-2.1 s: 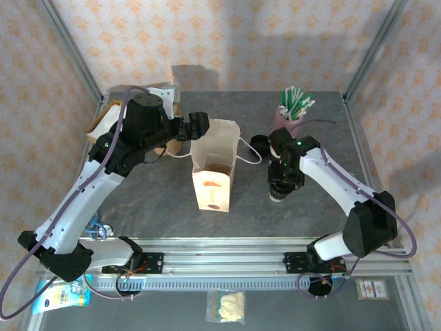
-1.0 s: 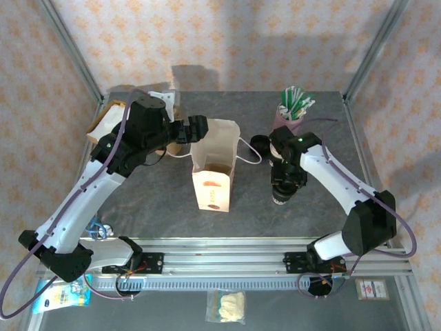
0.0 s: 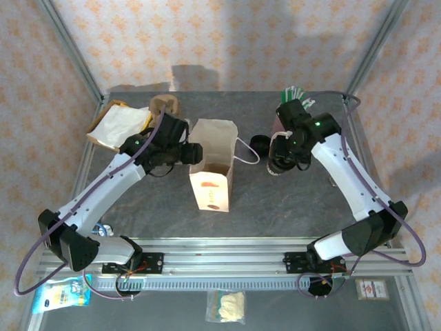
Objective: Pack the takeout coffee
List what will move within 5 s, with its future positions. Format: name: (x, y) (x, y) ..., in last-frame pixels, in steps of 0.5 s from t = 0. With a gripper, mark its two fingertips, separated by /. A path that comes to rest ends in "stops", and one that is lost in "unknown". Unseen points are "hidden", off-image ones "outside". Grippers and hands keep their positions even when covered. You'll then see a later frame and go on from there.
paper takeout bag: (213, 165) (195, 150) (204, 152) (206, 155) (207, 158) stops
black lidded coffee cup: (279, 163) (278, 159) (275, 155) (272, 142) (269, 129) (259, 113) (253, 106) (245, 106) (231, 114) (219, 123) (214, 136)
robot's left gripper: (185, 153)/(199, 153) (178, 135)/(178, 135) (184, 141)/(184, 141) (189, 142)/(194, 141) (179, 134)/(197, 130) (165, 128)/(183, 122) (163, 130)/(182, 125) (163, 132)/(182, 127) (160, 132)/(179, 126) (151, 129)/(170, 122) (146, 138)/(165, 132)
robot's right gripper: (277, 155)/(294, 157) (276, 151)/(293, 154) (274, 146)/(291, 149) (272, 134)/(288, 138) (269, 122)/(285, 126) (260, 105)/(275, 110) (256, 99)/(271, 105) (249, 97)/(264, 103) (236, 99)/(252, 105) (221, 119)/(238, 123) (211, 136)/(229, 136)

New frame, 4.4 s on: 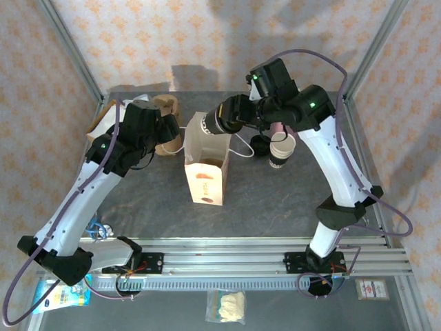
paper takeout bag: (207, 158) (207, 158) (207, 158) (212, 159) (216, 160) (224, 166) (231, 172) (237, 175) (242, 177) stops
black lidded coffee cup: (220, 121) (215, 134) (209, 147) (212, 153) (214, 160) hidden hidden hidden hidden hidden hidden
robot's left gripper: (151, 129)/(170, 122) (147, 137)/(166, 130) (156, 141)/(174, 135) (159, 144)/(177, 138) (165, 146)/(181, 141) (169, 148)/(183, 142) (171, 152)/(186, 145) (187, 137)/(205, 138) (201, 149)/(214, 155) (208, 150)/(217, 154) (214, 153)/(217, 154)
robot's right gripper: (224, 115)/(241, 119) (210, 135)/(228, 136) (206, 142)/(223, 141) (203, 148)/(220, 146) (207, 157)/(223, 155) (210, 171)/(226, 169) (214, 170)/(230, 168) (221, 172)/(237, 171) (226, 173)/(243, 172) stops

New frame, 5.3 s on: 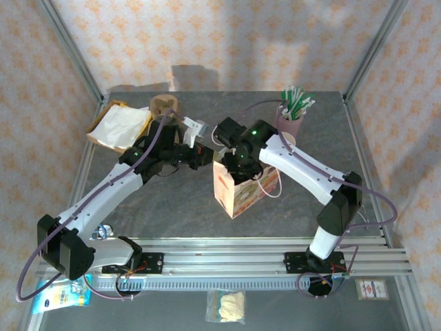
robot's left gripper: (217, 154)/(217, 154) (204, 149)/(208, 150) (211, 155)/(221, 160) (215, 152)/(224, 157) (219, 155)/(222, 156) (214, 160)/(214, 160) (217, 162)/(217, 162) (215, 173)/(215, 173) stops
robot's right gripper: (230, 173)/(246, 173) (231, 172)/(248, 172) (231, 172)/(248, 172) (231, 172)/(248, 172) (232, 172)/(249, 172) (233, 170)/(249, 171) (232, 168)/(248, 169) (230, 168)/(246, 170) (230, 169)/(247, 171) (232, 180)/(248, 181) (232, 189)/(247, 190)

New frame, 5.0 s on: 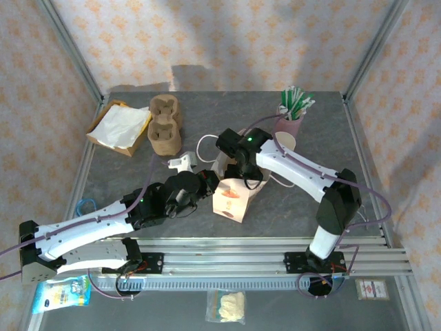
robot's left gripper: (216, 174)/(217, 174) (199, 168)/(209, 162) (188, 164)/(202, 156) (182, 158)/(196, 151) (183, 159)/(196, 151) (183, 160)/(196, 152) (181, 160)/(194, 153) stops

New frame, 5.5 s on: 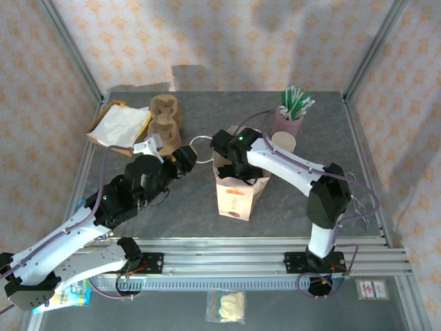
robot's left gripper: (180, 157)/(193, 149) (178, 155)/(191, 147) (179, 156)/(192, 148) (185, 158)/(199, 151) (202, 171)/(215, 167) (211, 177)/(216, 176) (213, 177)/(213, 177) (213, 178)/(213, 178) (212, 175)/(212, 175) (211, 177)/(212, 176) (210, 178)/(210, 178)
robot's right gripper: (227, 187)/(253, 186) (226, 182)/(253, 181) (223, 177)/(250, 177) (222, 179)/(249, 178) (223, 181)/(250, 180) (222, 182)/(249, 181) (222, 180)/(249, 180) (222, 174)/(249, 176) (220, 173)/(247, 175) (217, 170)/(245, 171) (214, 165)/(242, 166)

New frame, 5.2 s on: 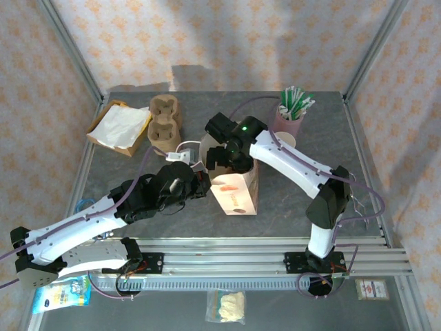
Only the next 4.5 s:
paper takeout bag: (232, 170) (225, 170) (225, 164) (218, 163) (216, 169) stops
robot's left gripper: (209, 178)/(209, 178) (206, 173)/(206, 173) (206, 175)/(207, 175) (202, 171)/(202, 171) (197, 170)/(197, 170) (184, 167)/(195, 166) (167, 161)/(188, 157) (166, 155)/(185, 151) (187, 153)/(187, 153) (187, 153)/(187, 153)
robot's right gripper: (214, 167)/(242, 168) (210, 166)/(238, 167) (205, 159)/(233, 160) (201, 159)/(229, 159) (201, 166)/(227, 166) (200, 167)/(227, 167) (199, 166)/(226, 166) (198, 167)/(225, 167) (195, 172)/(221, 171) (194, 171)/(220, 168)

